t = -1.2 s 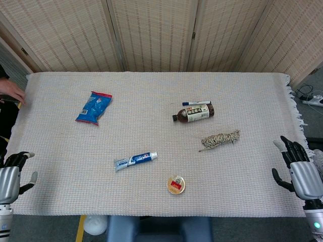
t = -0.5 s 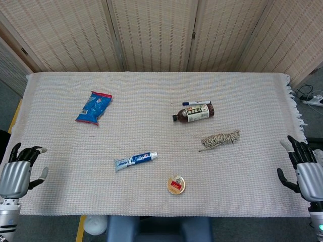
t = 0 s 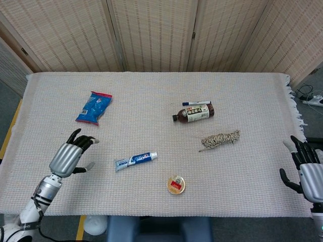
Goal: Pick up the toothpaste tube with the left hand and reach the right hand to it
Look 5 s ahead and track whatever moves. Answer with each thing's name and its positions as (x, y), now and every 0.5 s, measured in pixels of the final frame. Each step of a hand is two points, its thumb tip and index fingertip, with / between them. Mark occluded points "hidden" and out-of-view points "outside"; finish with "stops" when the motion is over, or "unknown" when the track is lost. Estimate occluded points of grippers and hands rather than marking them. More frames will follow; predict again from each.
blue and white toothpaste tube: (135, 161) (135, 161) (135, 161) (134, 159) (135, 158) (135, 154) (136, 152) (143, 155) (145, 156) (144, 158) (143, 159)
left robot hand: (94, 163)/(98, 141) (120, 173)/(132, 146) (128, 169)/(137, 146) (127, 166)/(135, 146) (129, 164)/(134, 150) (129, 161)/(132, 148) (130, 158)/(132, 147) (138, 161)/(139, 151) (139, 163)/(140, 152) stops
right robot hand: (281, 169)/(283, 141) (282, 168)/(284, 141) (283, 169)/(286, 142) (282, 169)/(284, 141) (282, 169)/(285, 142) (276, 168)/(277, 140) (260, 164)/(257, 137) (213, 156)/(201, 132) (183, 157)/(167, 135) (174, 158)/(156, 135) (169, 158)/(152, 134)

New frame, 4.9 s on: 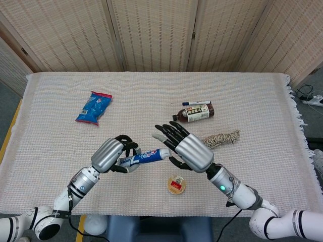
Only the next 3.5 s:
blue and white toothpaste tube: (143, 158) (143, 159) (142, 159) (139, 158) (138, 158) (127, 153) (130, 155) (125, 155)
left robot hand: (138, 165)/(139, 154) (138, 166)/(139, 155) (137, 166)/(138, 154) (134, 164)/(136, 153) (134, 164)/(135, 153) (121, 159)/(123, 149) (120, 157)/(127, 148) (109, 157)/(119, 137)
right robot hand: (170, 158)/(152, 135) (167, 156)/(149, 133) (166, 153)/(149, 131) (167, 152)/(149, 130) (164, 151)/(146, 129) (195, 151)/(180, 128) (212, 152)/(201, 128) (233, 153)/(224, 128)

